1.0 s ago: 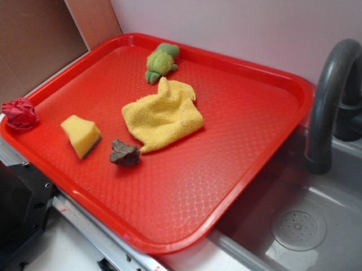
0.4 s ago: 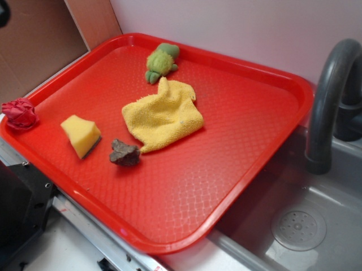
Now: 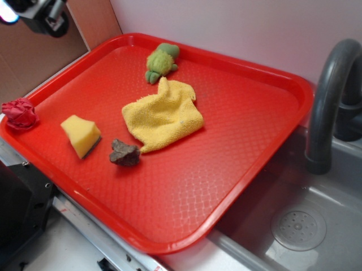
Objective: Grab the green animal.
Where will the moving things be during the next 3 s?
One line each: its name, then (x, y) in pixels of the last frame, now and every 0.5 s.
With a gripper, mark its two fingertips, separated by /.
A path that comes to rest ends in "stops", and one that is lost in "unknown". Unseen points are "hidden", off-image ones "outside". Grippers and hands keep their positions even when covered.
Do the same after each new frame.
green plush turtle: (162, 62) (162, 62) (162, 62) (162, 62) (162, 62) (162, 58) (133, 15)
robot's right gripper: (17, 18)/(55, 25) (80, 43)/(120, 45) (117, 55)/(156, 55) (131, 59)/(167, 58) (148, 62)/(180, 63) (159, 60)/(180, 62) (134, 23)/(156, 26)

